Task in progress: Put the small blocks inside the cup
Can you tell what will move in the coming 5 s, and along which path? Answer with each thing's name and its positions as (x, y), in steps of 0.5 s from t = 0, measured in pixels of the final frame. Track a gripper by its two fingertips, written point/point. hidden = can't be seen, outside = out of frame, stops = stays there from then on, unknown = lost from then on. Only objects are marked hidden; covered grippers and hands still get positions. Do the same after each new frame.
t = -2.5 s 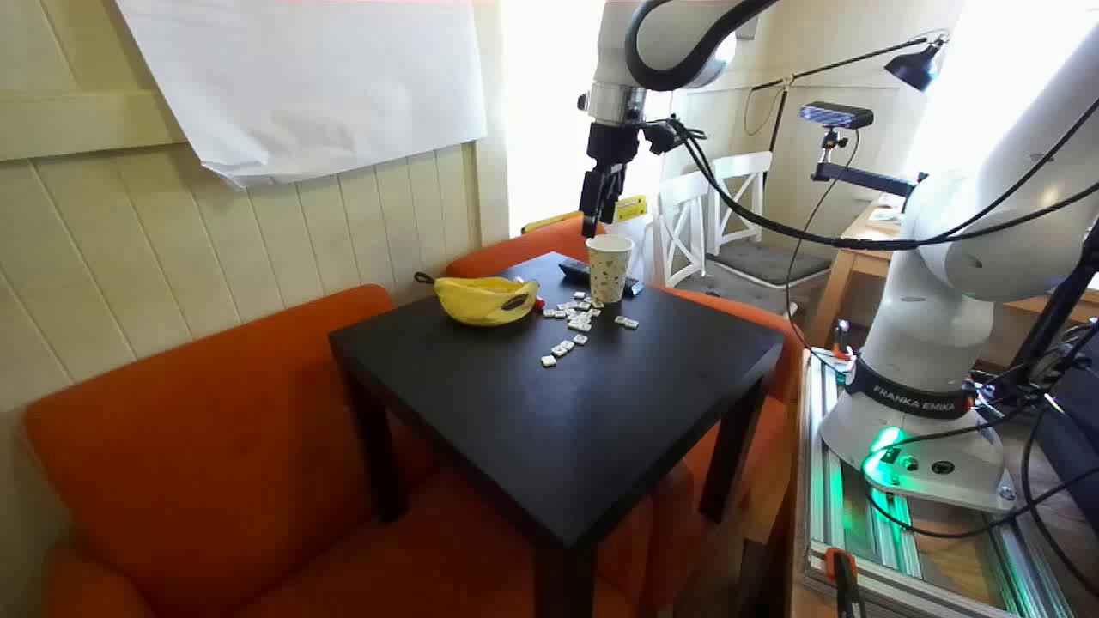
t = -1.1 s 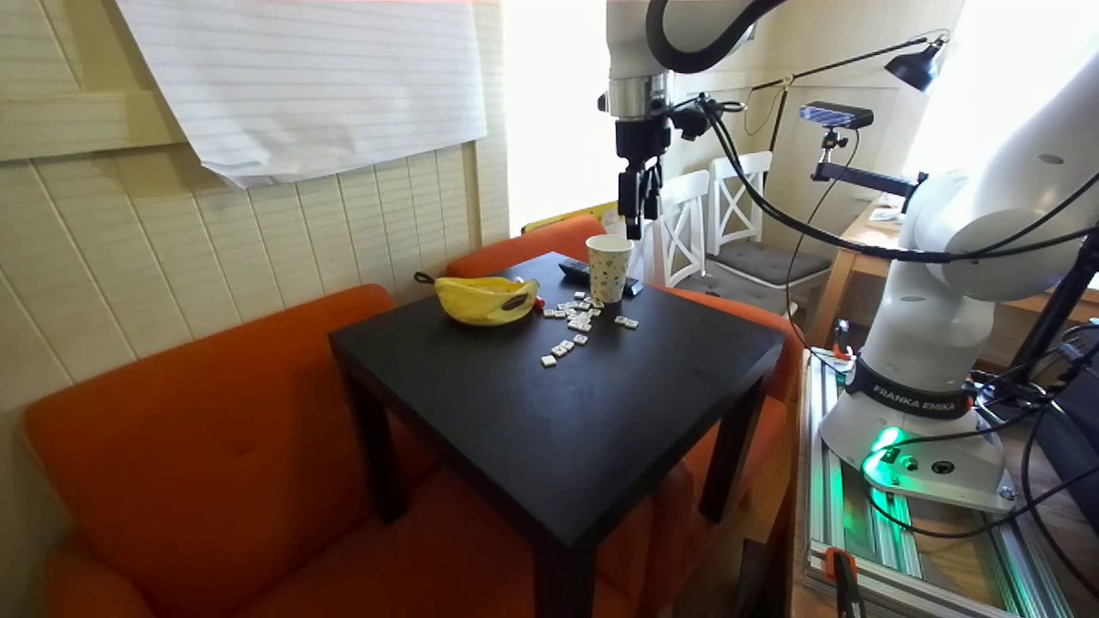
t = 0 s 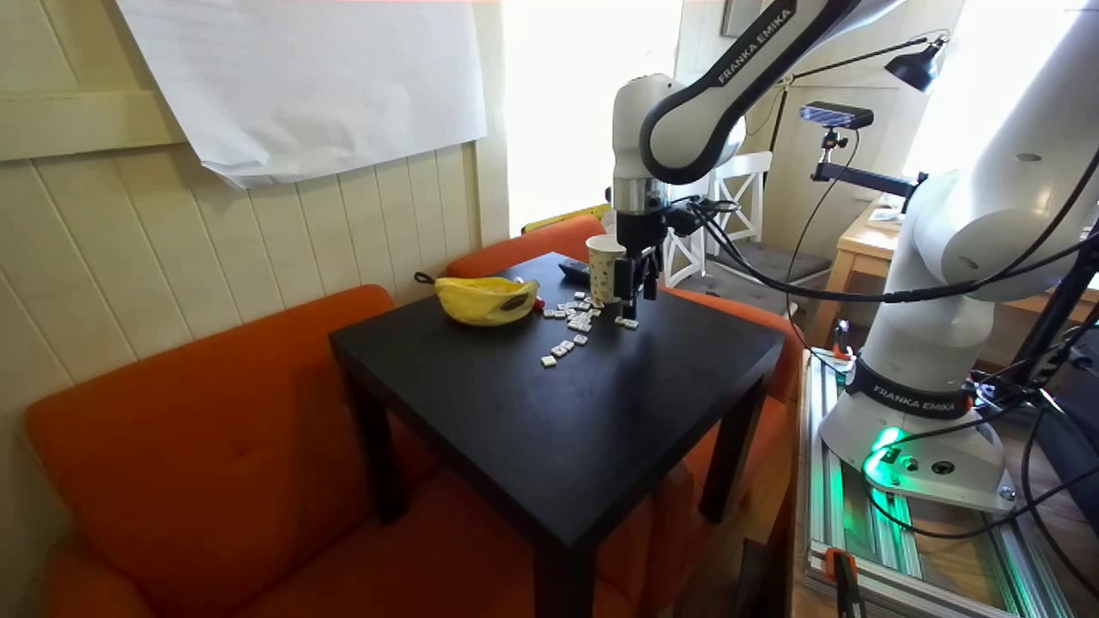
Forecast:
small white letter tile: (630, 323) (630, 323) (630, 323) (630, 323) (630, 323) hidden hidden (628, 255) (619, 248) (611, 242) hidden
gripper: (649, 299)/(630, 318) (650, 309)/(633, 329) (647, 310)/(630, 332) (644, 310)/(626, 330) (640, 319)/(630, 331) (638, 321)/(634, 326) (643, 292)/(639, 296) (632, 234)/(627, 237) (624, 225)/(618, 228) (626, 236)/(610, 244) (633, 229)/(604, 242)

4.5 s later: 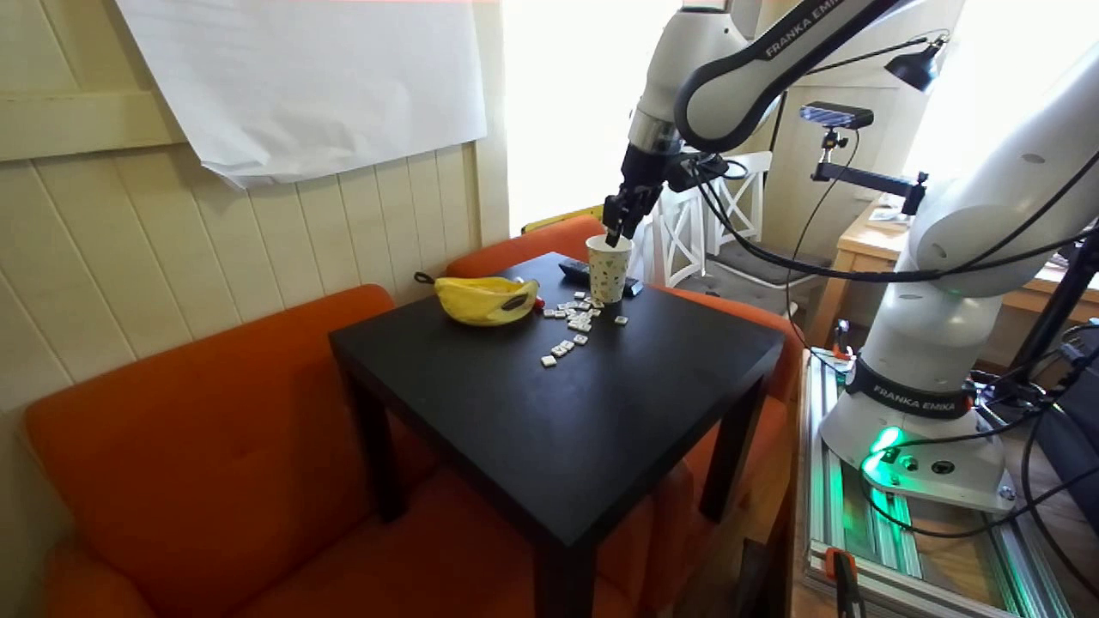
gripper: (625, 236)/(611, 243) (633, 229)/(604, 242) (637, 224)/(606, 235) (639, 228)/(609, 238) (669, 243)/(648, 250) (644, 268)/(626, 284) (643, 296)/(627, 320) (640, 308)/(623, 334) (636, 307)/(618, 330) (625, 313)/(616, 323) (622, 315)/(617, 320)

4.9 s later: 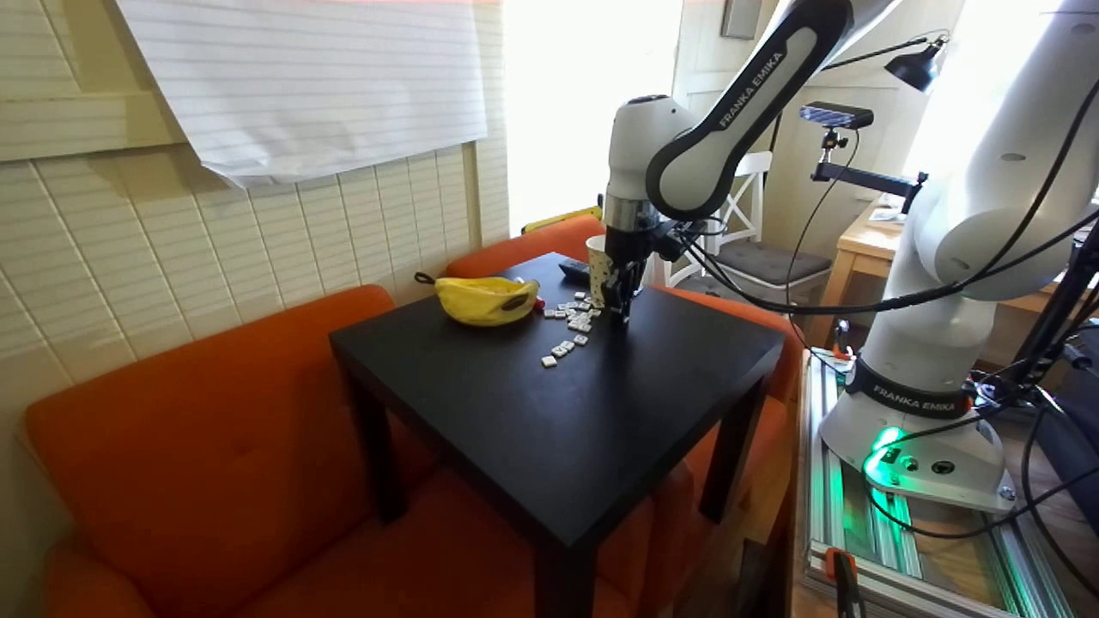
small white letter tile: (620, 319) (620, 313) (630, 280) (624, 238) (615, 221) hidden hidden hidden hidden hidden hidden
gripper: (621, 315)/(617, 321) (623, 312)/(618, 316) (633, 281)/(628, 284) (627, 237)/(621, 239) (618, 220)/(611, 221) (623, 231)/(607, 235) (629, 227)/(598, 234) (630, 222)/(604, 229) (622, 246)/(613, 266) (609, 275)/(614, 303) (601, 272)/(608, 301)

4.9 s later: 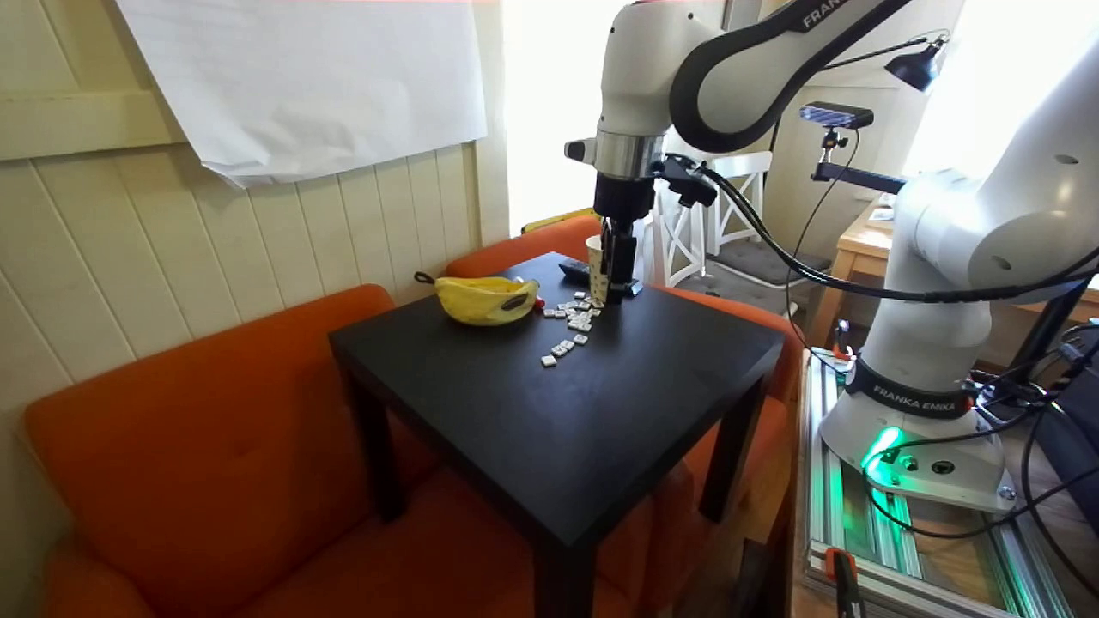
small white letter tile: (580, 338) (580, 338) (580, 338) (580, 338) (580, 338) (580, 338) (580, 338) (580, 338) (580, 338) (580, 338) (574, 293)
gripper: (606, 274)/(612, 302) (574, 263)/(591, 295) (561, 283)/(597, 311) (556, 308)/(604, 326) (556, 321)/(606, 333) (561, 330)/(607, 340) (566, 335)/(598, 342) (571, 335)/(586, 339) (567, 334)/(591, 340) (569, 338)/(589, 342) (564, 324)/(575, 327)

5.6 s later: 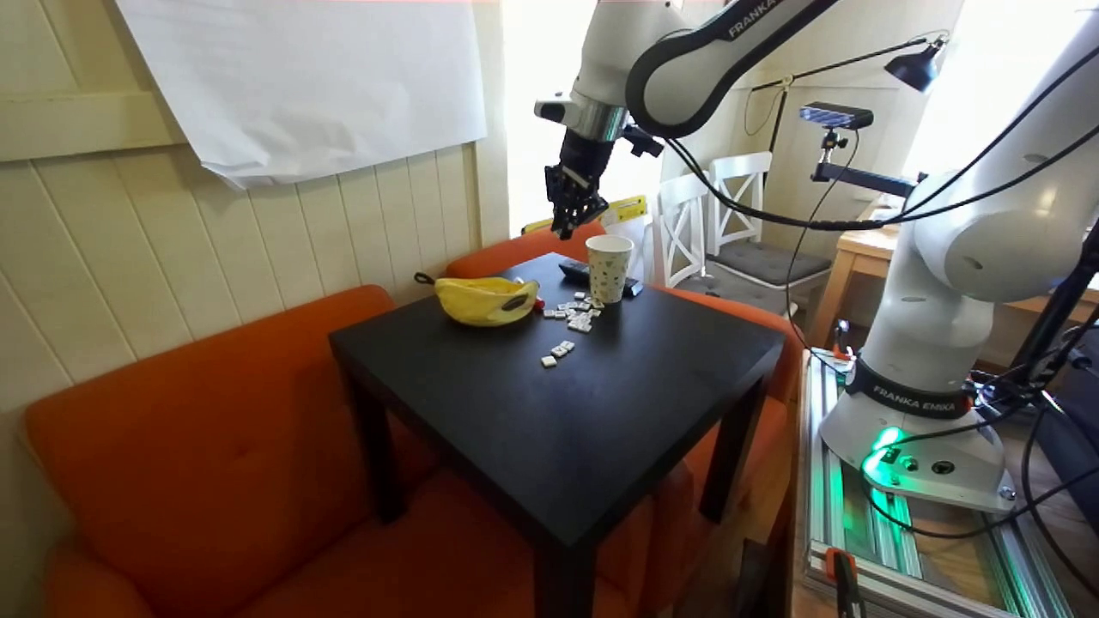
small white letter tile: (565, 235) (605, 214) (633, 225) (659, 265) (682, 304) stops
gripper: (557, 229)/(564, 236) (599, 205)/(602, 213) (632, 205)/(636, 224) (633, 189)/(636, 227) (631, 192)/(632, 230) (643, 193)/(636, 218) (707, 167)/(693, 193) (683, 197)/(680, 227) (662, 210)/(661, 238) (667, 223)/(669, 250) (682, 251)/(687, 274)

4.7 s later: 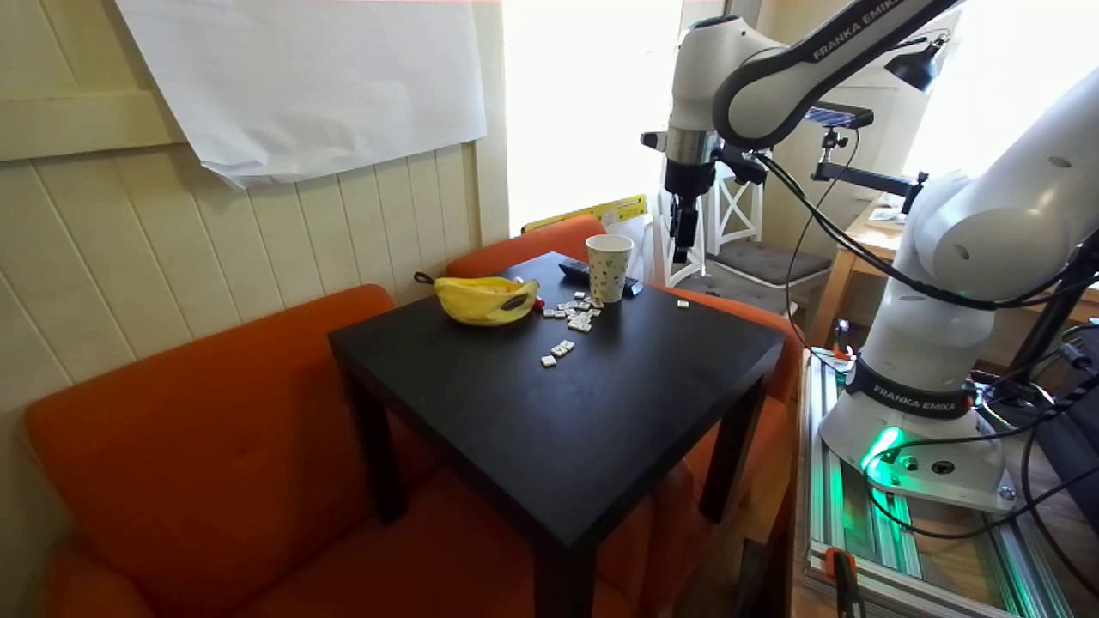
gripper: (675, 236)/(678, 260) (685, 261)/(689, 283) (688, 272)/(693, 295) (689, 281)/(693, 305) (686, 289)/(689, 311) (685, 300)/(687, 311) (685, 300)/(685, 306) (667, 276)/(667, 281) (644, 223)/(642, 226) (618, 210)/(615, 214) (613, 222)/(606, 230)

